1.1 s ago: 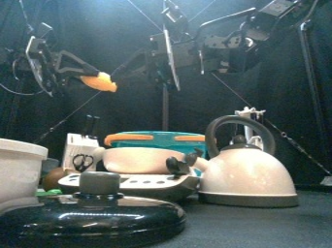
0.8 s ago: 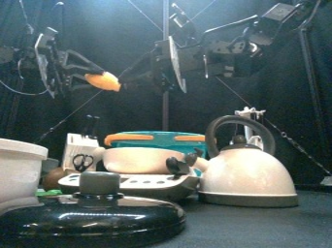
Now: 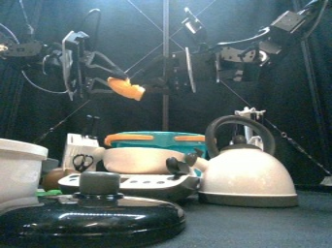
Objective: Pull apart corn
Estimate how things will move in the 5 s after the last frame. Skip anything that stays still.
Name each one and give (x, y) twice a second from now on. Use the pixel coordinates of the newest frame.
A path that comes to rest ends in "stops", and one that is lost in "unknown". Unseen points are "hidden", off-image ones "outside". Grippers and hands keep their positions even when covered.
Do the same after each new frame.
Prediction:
yellow toy corn tip half: (118, 85) (118, 84) (118, 83) (119, 87) (119, 87) (118, 87) (118, 86) (115, 86) (114, 88) (111, 95) (110, 97)
yellow toy corn base half: (134, 91) (135, 90) (135, 89) (137, 92) (136, 93) (136, 91) (136, 90) (133, 89) (133, 90) (129, 96) (129, 99)
robot's left gripper: (114, 81) (115, 79) (116, 81) (116, 83) (115, 84) (115, 84) (113, 84) (111, 85) (110, 89) (108, 94) (108, 95)
robot's right gripper: (149, 84) (140, 84) (135, 85) (136, 91) (136, 93) (138, 89) (139, 92) stops

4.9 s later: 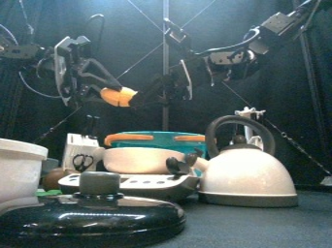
yellow toy corn base half: (129, 97) (129, 106) (129, 106) (129, 105) (130, 104) (129, 104) (128, 105) (127, 105) (128, 103) (129, 101) (136, 103)
robot's right gripper: (142, 93) (142, 91) (143, 94) (144, 98) (142, 95) (141, 98) (141, 100) (142, 103) (144, 101) (150, 98) (158, 99)

